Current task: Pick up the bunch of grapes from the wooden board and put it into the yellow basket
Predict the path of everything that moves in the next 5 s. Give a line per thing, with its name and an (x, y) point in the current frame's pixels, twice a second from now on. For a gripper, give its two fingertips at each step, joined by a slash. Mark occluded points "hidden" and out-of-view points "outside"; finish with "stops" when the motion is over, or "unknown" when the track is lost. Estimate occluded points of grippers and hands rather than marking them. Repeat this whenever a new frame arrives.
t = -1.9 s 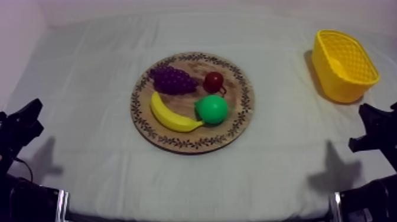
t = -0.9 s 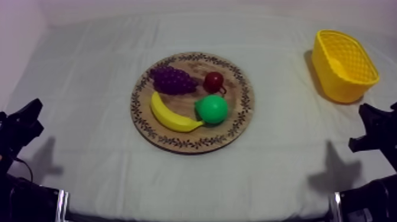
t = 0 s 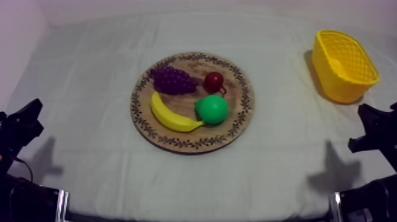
robot's right gripper: (365, 113)/(365, 113) (365, 97)/(366, 96) (360, 56)/(360, 56) (326, 16)/(326, 15) (271, 3)/(271, 2) (220, 0)/outside (183, 11)/(183, 11) (180, 42)/(180, 41) (176, 58)/(184, 39) (174, 62)/(186, 31) (174, 78)/(184, 48)

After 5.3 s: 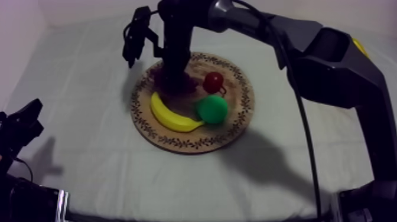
purple bunch of grapes: (173, 81) (171, 75) (185, 54) (224, 10) hidden (352, 4) (353, 32) (351, 59) (345, 73) (344, 82) (344, 84)
robot's right gripper: (175, 86)/(184, 58) (177, 87)/(183, 68) (184, 64)/(191, 45) (220, 14)/outside outside (337, 1)/outside (348, 45)/(368, 44) (349, 62)/(370, 61) (350, 48)/(375, 48) (360, 42)/(386, 43) (368, 52)/(390, 51)

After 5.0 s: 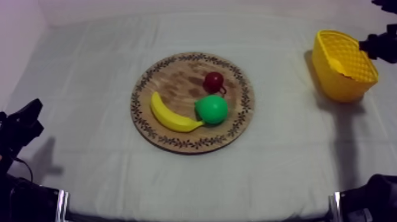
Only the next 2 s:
robot's right gripper: (368, 52)/(390, 51) (366, 74)/(384, 71) (360, 97)/(370, 93) (368, 105)/(369, 105) (369, 112)/(369, 112)

